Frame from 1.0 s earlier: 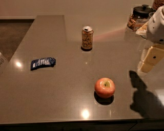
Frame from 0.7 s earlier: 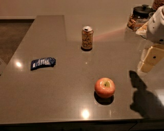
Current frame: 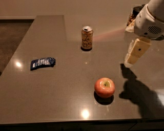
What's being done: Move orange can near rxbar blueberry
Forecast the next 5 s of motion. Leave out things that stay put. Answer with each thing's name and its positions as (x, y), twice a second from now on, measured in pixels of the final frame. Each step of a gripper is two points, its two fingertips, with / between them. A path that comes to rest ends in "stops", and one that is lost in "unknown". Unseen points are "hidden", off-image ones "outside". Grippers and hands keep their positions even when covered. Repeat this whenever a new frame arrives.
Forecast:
orange La Croix can: (87, 38) (87, 38) (87, 38) (87, 38) (87, 38) (87, 38) (85, 38) (79, 39) (70, 41) (65, 48) (63, 52)
robot gripper: (128, 66)/(126, 30) (113, 56)/(116, 25) (104, 48)/(110, 22) (97, 43)/(105, 20) (91, 40)/(99, 20) (85, 40)/(92, 25) (82, 39)/(86, 29) (77, 40)/(80, 32) (68, 42)/(71, 35) (64, 49)/(66, 41) (61, 53)/(64, 45)

